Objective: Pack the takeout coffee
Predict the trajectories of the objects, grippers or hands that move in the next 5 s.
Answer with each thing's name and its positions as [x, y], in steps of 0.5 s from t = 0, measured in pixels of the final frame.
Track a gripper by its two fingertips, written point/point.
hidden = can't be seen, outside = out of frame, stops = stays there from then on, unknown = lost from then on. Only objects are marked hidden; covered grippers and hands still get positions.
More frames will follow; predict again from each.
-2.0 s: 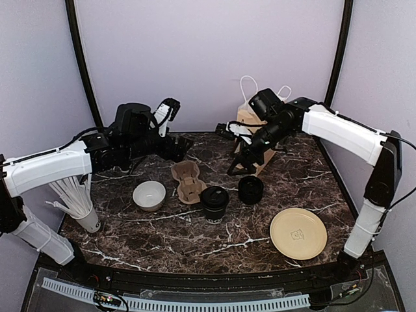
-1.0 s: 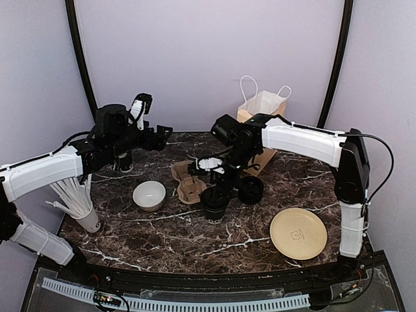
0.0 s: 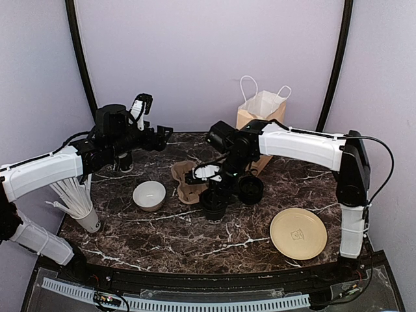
black coffee cup with lid: [213, 205] [246, 184] [281, 166] [306, 159] [310, 166] stops
black plastic lid: [251, 185] hidden hidden [261, 182] stops
robot's left gripper: [149, 124]/[172, 130] [149, 124]/[172, 131] [152, 129]/[175, 136] [153, 130]/[175, 137] [151, 128]/[173, 134] [141, 122]/[162, 127] [128, 121]/[141, 123] [124, 134]/[135, 137] [123, 140]/[128, 141] [125, 139]/[126, 139] [127, 133]/[128, 133]
robot's right gripper: [215, 208]/[212, 189] [241, 182]/[242, 164] [282, 160]/[288, 148] [307, 152]/[318, 147] [307, 157]/[319, 153] [307, 156]/[323, 151] [289, 145]/[302, 138] [272, 160]/[282, 149] [272, 162]/[282, 151] [272, 164]/[281, 153] [270, 168]/[279, 157]

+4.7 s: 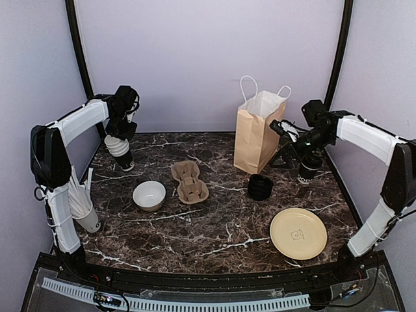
black paper cup with white interior: [118, 148] [121, 142] [121, 145] [122, 147] [123, 144] [120, 138] [123, 137] [116, 133] [114, 127] [162, 151] [202, 183]
robot's left gripper: [124, 137]/[125, 137] [128, 131]/[128, 132] [128, 135]/[129, 136] [129, 139]/[130, 139] [129, 135]/[130, 135] [128, 124]/[129, 124] [133, 128]/[134, 128] [124, 124]/[124, 124] [124, 119]/[125, 120] [151, 105]/[151, 105] [205, 184]/[205, 185]
robot's right gripper: [271, 165]/[280, 154] [269, 169]/[278, 157] [269, 170]/[278, 158] [268, 171]/[276, 159] [267, 170]/[276, 158] [267, 171]/[275, 159] [266, 172]/[274, 160] [266, 173]/[273, 160] [266, 174]/[273, 161] [273, 161]/[285, 145] [279, 155]/[290, 145]

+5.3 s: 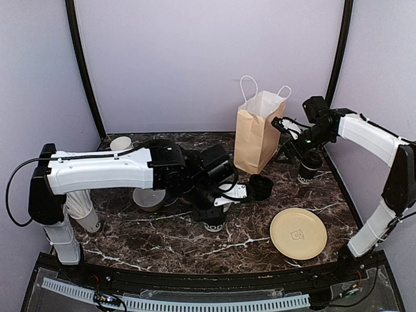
black plastic lid: [261, 182] [261, 182] [261, 182] [261, 182] [261, 182] [261, 182] [254, 160] [245, 133] [242, 131] [240, 130] [240, 129]
robot's left gripper: [219, 210]/[219, 211] [222, 214]/[222, 221] [218, 183]/[222, 206] [201, 148]/[215, 169] [202, 149]/[216, 170] [200, 150]/[214, 171] [201, 151]/[215, 172] [206, 152]/[222, 179] [218, 132]/[240, 156] [220, 121]/[243, 143] [228, 123]/[246, 141]
robot's right gripper: [275, 160]/[284, 150] [269, 170]/[276, 160] [262, 183]/[267, 173] [259, 187]/[264, 180] [259, 187]/[261, 183] [259, 186]/[260, 184] [258, 181]/[259, 180] [243, 138]/[244, 137] [242, 132]/[242, 131] stops

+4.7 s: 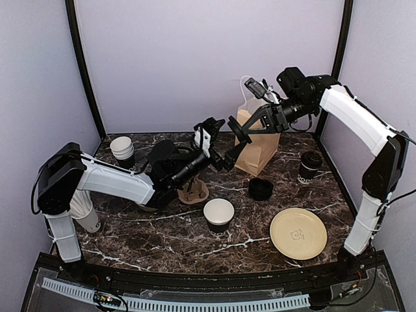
black plastic lid: [239, 129] [240, 129] [235, 137] [219, 169] [215, 194] [215, 202] [216, 206] [218, 209] stops
robot's left gripper: [224, 122]/[246, 142] [229, 124]/[245, 141] [227, 122]/[241, 138] [210, 164]/[220, 180] [210, 183]/[219, 200] [210, 191]/[218, 208] [211, 195]/[219, 212] [215, 195]/[223, 213] [217, 192]/[227, 215] [196, 180]/[210, 193] [200, 205]/[211, 209]
robot's right gripper: [243, 132]/[243, 131] [244, 133]/[242, 131] [265, 135]/[267, 130] [261, 151]/[264, 147] [260, 160]/[263, 156] [259, 163]/[262, 159] [259, 163]/[262, 159] [259, 165]/[262, 161] [259, 166]/[262, 162] [251, 189]/[253, 188] [241, 210]/[242, 211]

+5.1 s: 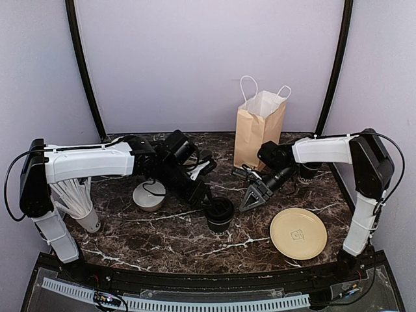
robot's left gripper: [203, 204]/[213, 207] [206, 205]/[213, 207] [207, 205]/[214, 207] [207, 206]/[213, 207] [205, 206]/[213, 208] [198, 201]/[211, 206] [197, 187]/[206, 189] [196, 188]/[206, 191] [192, 190]/[202, 193] [198, 191]/[206, 193] [199, 195]/[206, 196]
robot's right gripper: [240, 210]/[241, 211] [236, 210]/[237, 211] [235, 212]/[236, 214] [235, 214]/[237, 216] [234, 210]/[237, 211] [235, 198]/[238, 197] [242, 209]/[245, 208] [232, 202]/[233, 202] [231, 190]/[233, 190] [241, 208]/[243, 209] [235, 214]/[237, 214]

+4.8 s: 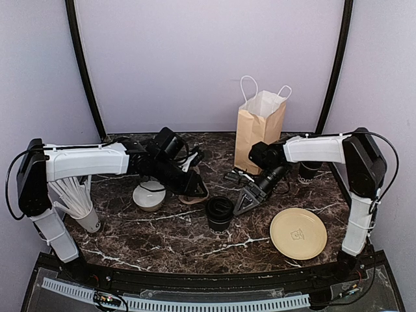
robot's left gripper: [198, 193]/[206, 194] [201, 196]/[208, 196] [202, 200]/[208, 200] [202, 201]/[205, 202] [199, 195]/[206, 195] [190, 133]/[207, 141] [159, 123]/[177, 127] [156, 120]/[174, 124] [156, 121]/[175, 124] [159, 124]/[177, 128] [160, 125]/[178, 129]
robot's right gripper: [236, 213]/[238, 214] [233, 214]/[236, 214] [232, 214]/[235, 215] [232, 213]/[236, 213] [232, 200]/[236, 195] [235, 180]/[238, 167] [218, 206]/[215, 181] [218, 213]/[215, 190] [220, 213]/[216, 190] [219, 215]/[216, 194] [219, 214]/[216, 196]

